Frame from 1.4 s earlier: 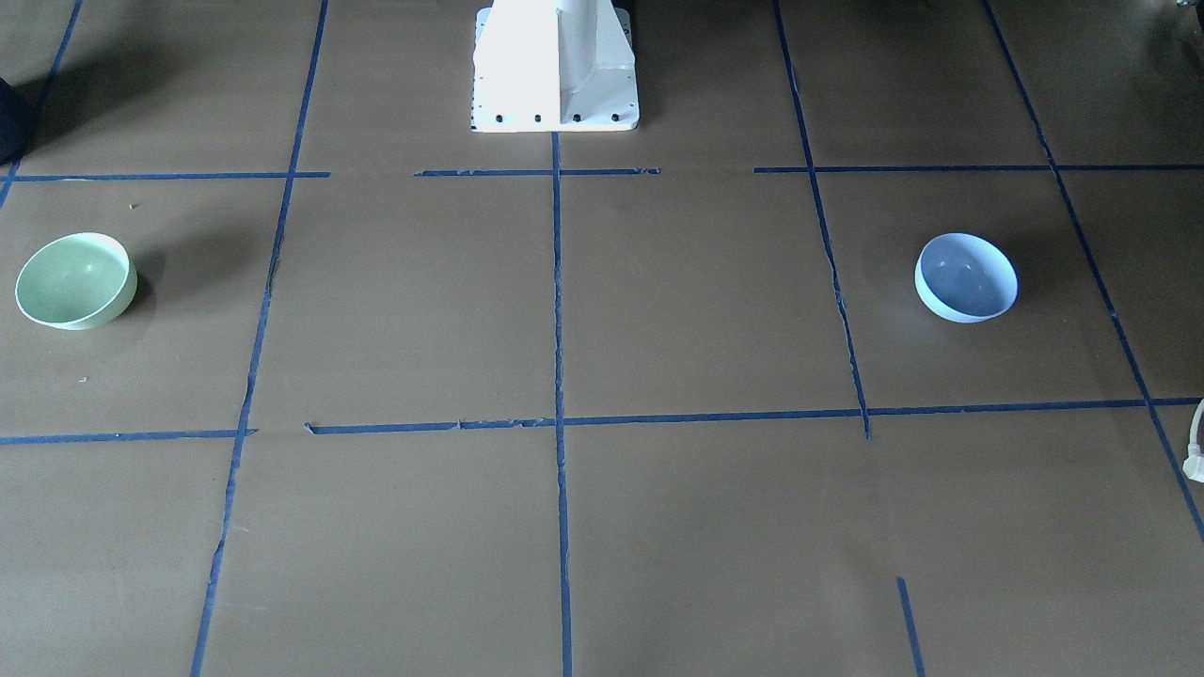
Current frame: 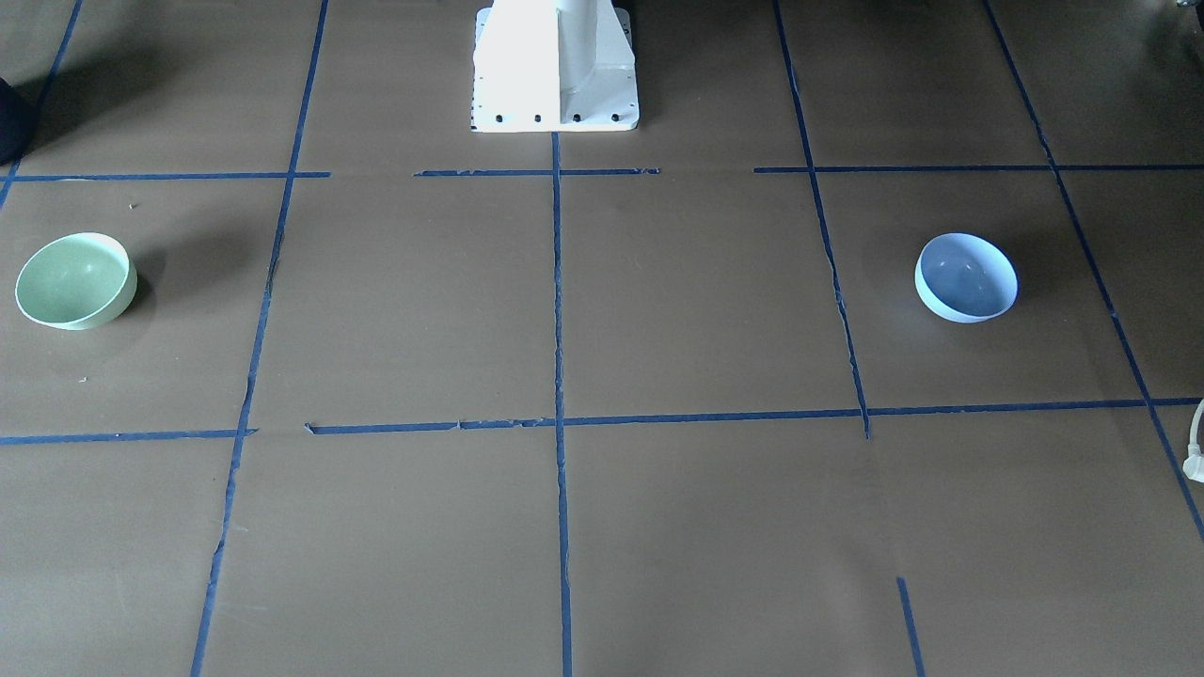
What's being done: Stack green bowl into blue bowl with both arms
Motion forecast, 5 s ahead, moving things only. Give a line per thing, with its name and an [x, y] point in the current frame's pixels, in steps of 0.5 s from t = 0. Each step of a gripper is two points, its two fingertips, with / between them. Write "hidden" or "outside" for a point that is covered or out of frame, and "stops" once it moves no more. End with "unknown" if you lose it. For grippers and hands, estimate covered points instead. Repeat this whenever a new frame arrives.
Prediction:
blue bowl: [965, 278] [965, 278] [965, 278] [965, 278] [965, 278] [953, 280] [934, 281] [787, 299] [640, 293] [590, 289] [549, 286]
robot's left gripper: outside outside outside outside/[1166, 193] [1110, 222]/[1051, 220] [1041, 265]/[989, 262] [988, 280]/[954, 278] [825, 311]/[822, 311] [621, 289]/[618, 289] [588, 285]/[585, 285] [595, 284]/[579, 285]

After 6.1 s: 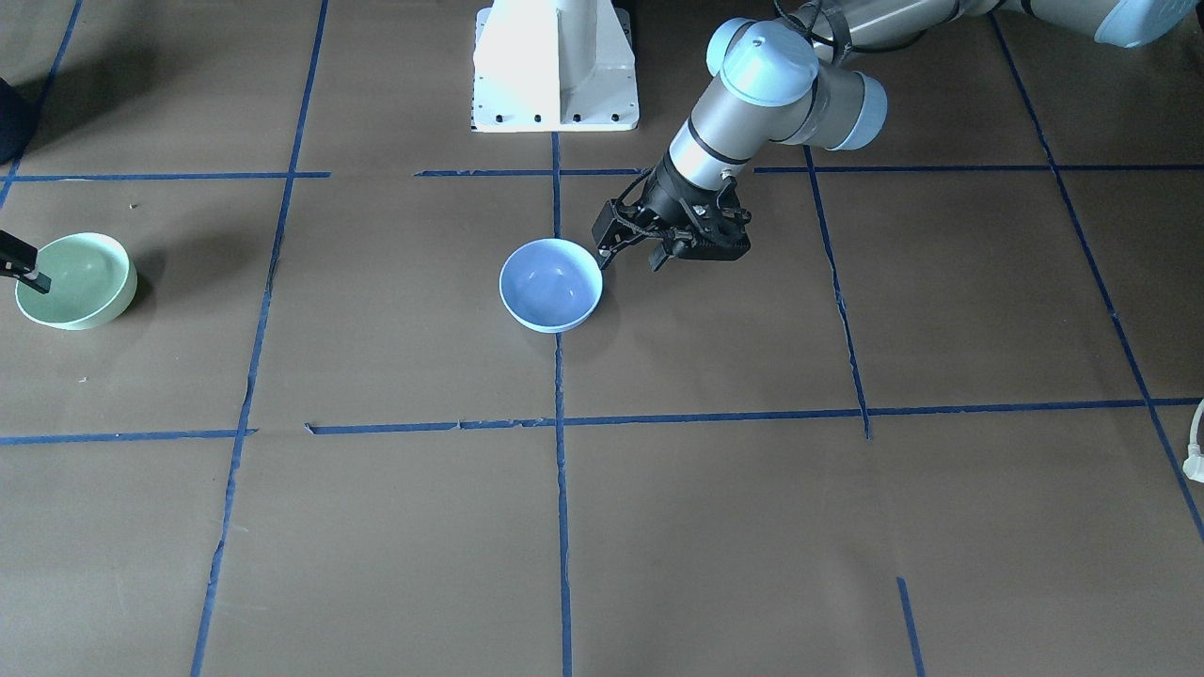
green bowl: [75, 282] [180, 273] [284, 264] [383, 257] [443, 265] [503, 274] [549, 280] stops
robot's left gripper: [641, 268]/[593, 267] [643, 270]/[594, 269] [648, 273]/[598, 272] [660, 266]/[609, 262] [716, 241]/[667, 236] [726, 229]/[677, 222] [726, 225]/[677, 217] [769, 233]/[721, 226] [999, 252]/[948, 241] outside/[1187, 252] outside
robot's right gripper: [13, 274]/outside [34, 278]/outside [53, 278]/[50, 279] [364, 265]/[361, 266] [513, 255]/[510, 256] [513, 264]/[509, 264] [508, 273]/[472, 272] [346, 269]/[284, 272] [8, 274]/outside outside outside

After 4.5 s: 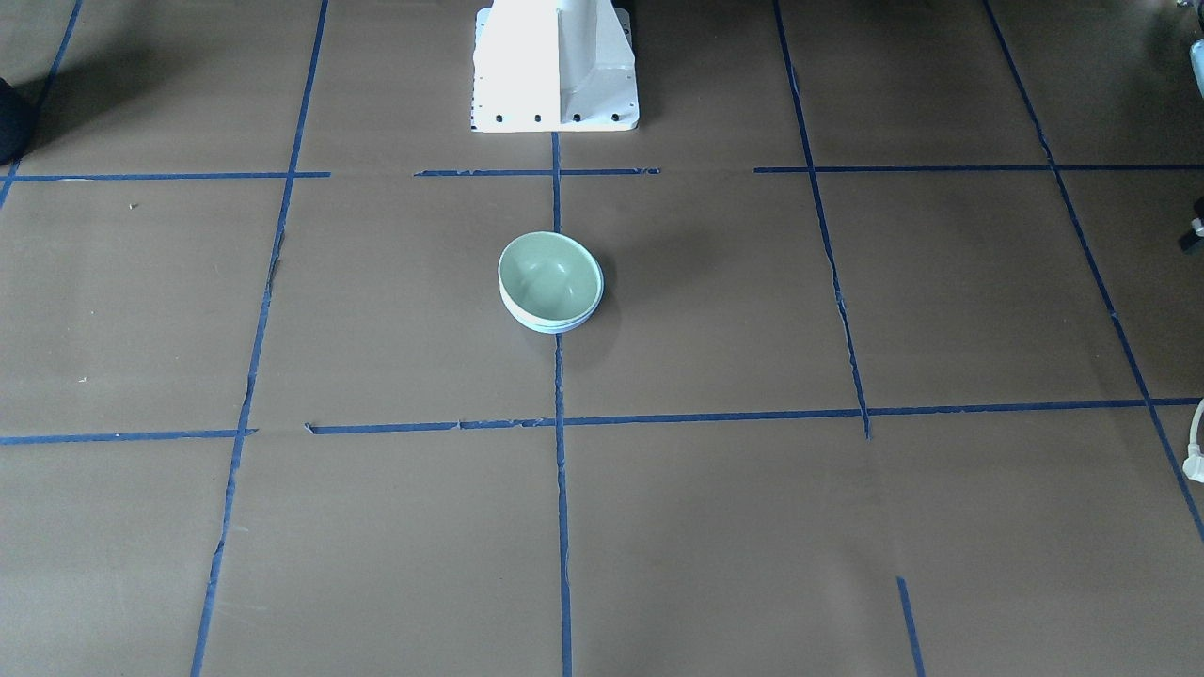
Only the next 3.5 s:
robot's left gripper: outside/[1176, 252] outside outside outside outside outside stops

